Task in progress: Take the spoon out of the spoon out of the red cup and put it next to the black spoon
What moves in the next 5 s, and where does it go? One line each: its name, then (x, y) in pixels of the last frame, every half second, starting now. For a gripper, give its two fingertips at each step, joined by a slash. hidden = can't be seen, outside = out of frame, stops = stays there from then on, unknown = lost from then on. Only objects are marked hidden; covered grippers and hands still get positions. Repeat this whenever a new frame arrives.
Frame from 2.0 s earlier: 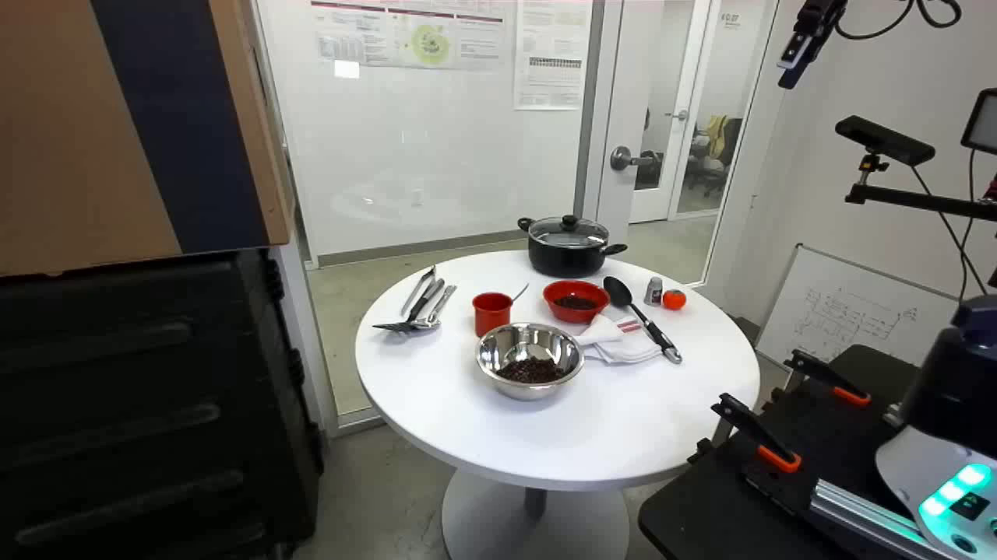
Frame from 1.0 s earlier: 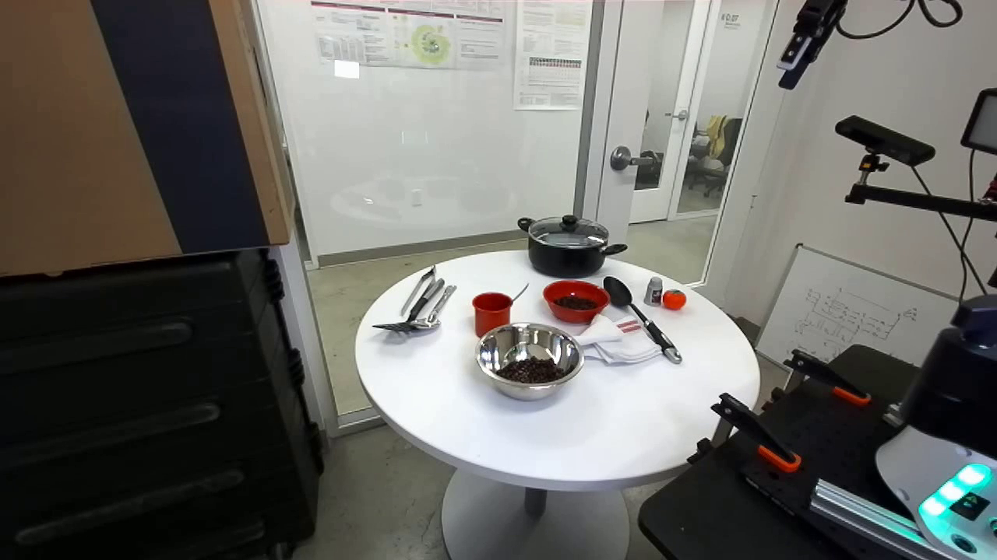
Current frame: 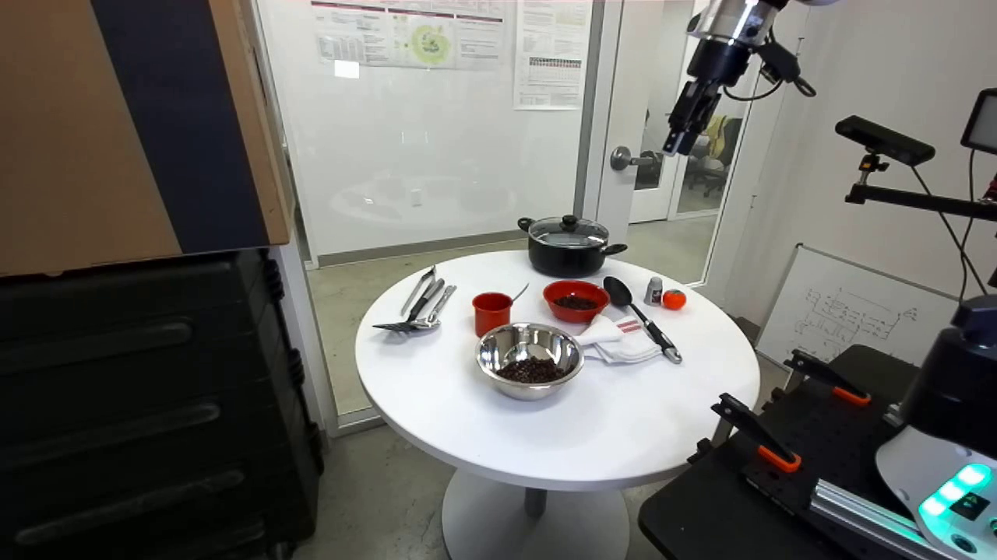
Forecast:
gripper: (681, 155)/(666, 157) (645, 184)/(622, 188) (645, 184)/(621, 188) (633, 204)/(610, 209) (614, 219)/(593, 225) (587, 230)/(564, 238) (565, 253)/(533, 257) (553, 269)/(516, 271) (551, 276)/(514, 276) (553, 277)/(516, 277) (548, 285)/(511, 285)

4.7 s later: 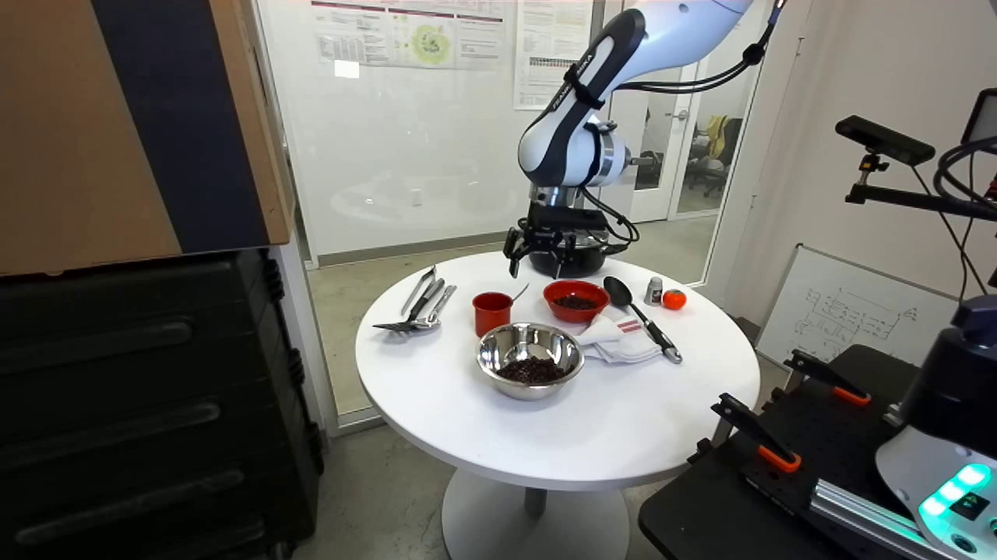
small silver spoon: (506, 305) (506, 305) (506, 305) (505, 305) (504, 305) (495, 299) (474, 270) (484, 249) (504, 237) (520, 235) (530, 233)
red cup: (492, 314) (492, 314) (492, 314) (493, 312) (495, 310) (490, 306) (476, 304) stops
gripper: (553, 278)/(516, 278) (544, 290)/(508, 289) (532, 293)/(508, 292) (526, 291)/(511, 291) (516, 290)/(515, 290) (511, 287)/(509, 287) (489, 255)/(488, 254) (501, 236)/(499, 235) (538, 219)/(536, 219) (546, 223)/(544, 223) (551, 223)/(549, 222)

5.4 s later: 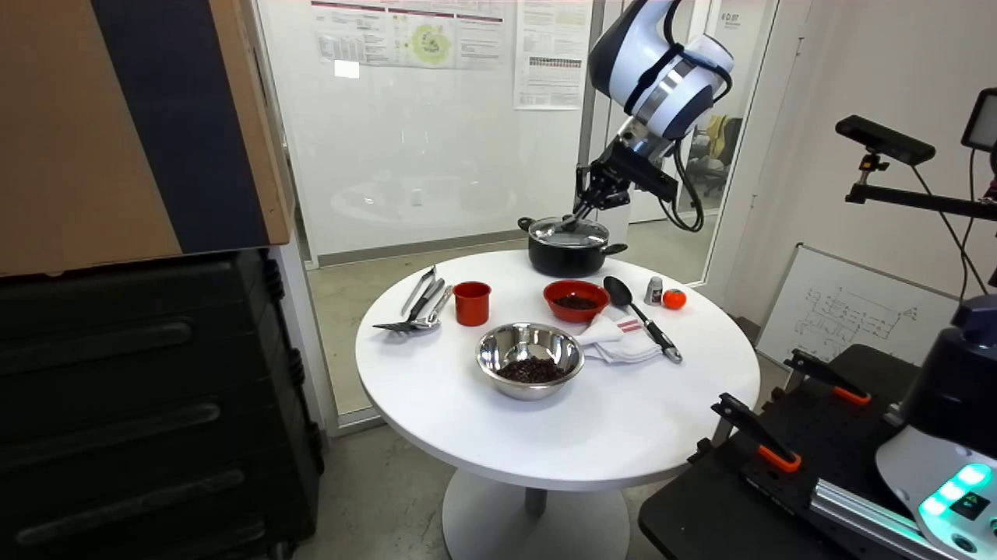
small silver spoon: (556, 227) (591, 239) (594, 241) (607, 247) (632, 256) (654, 274) (652, 296) (635, 303) (625, 306) (619, 308) (615, 308)
gripper: (576, 218)/(575, 217) (606, 231)/(604, 230) (607, 235)/(606, 234) (618, 241)/(617, 240) (642, 252)/(641, 251) (668, 273)/(667, 272) (661, 297)/(659, 296) (640, 302)/(639, 301) (634, 309)/(633, 308) (643, 321)/(623, 306) (650, 331)/(615, 307)

